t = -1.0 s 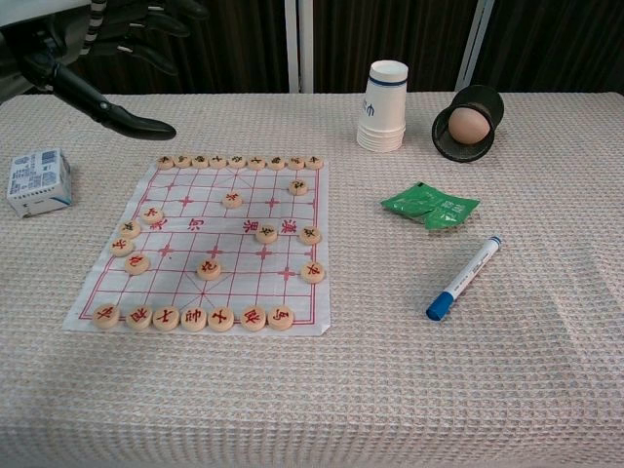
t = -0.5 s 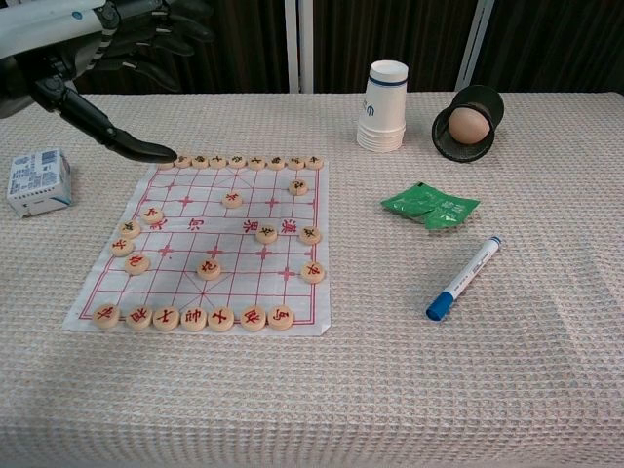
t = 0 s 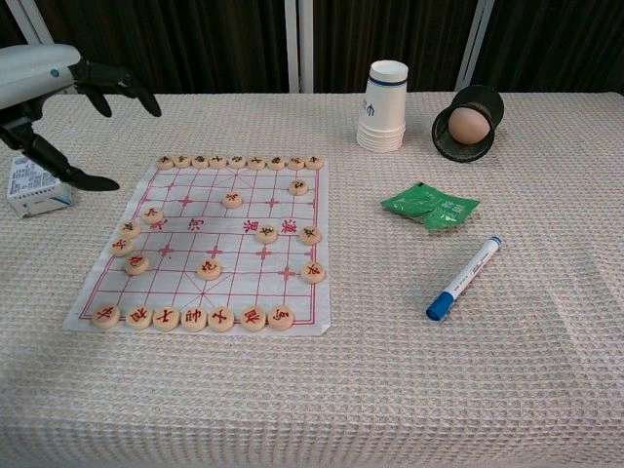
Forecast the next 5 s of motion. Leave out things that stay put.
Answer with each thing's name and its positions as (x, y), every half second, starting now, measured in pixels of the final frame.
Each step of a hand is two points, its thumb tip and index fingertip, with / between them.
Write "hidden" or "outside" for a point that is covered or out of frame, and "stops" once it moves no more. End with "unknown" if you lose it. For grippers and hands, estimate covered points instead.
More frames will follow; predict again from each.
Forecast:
round wooden chess piece with red character: (121, 247) (121, 247) (121, 247) (121, 247) (121, 247) (121, 247) (119, 246) (121, 229) (126, 223) (131, 221) (133, 220)
five-fingered robot hand: (117, 186)/(158, 114) (94, 223)/(124, 180) (94, 241)/(117, 207) (94, 256)/(118, 223) (109, 257)/(134, 226) (110, 260)/(132, 232) (112, 257)/(130, 237) (114, 239)/(131, 220) (119, 233)/(136, 214) (121, 230)/(145, 210) (89, 207)/(124, 170)

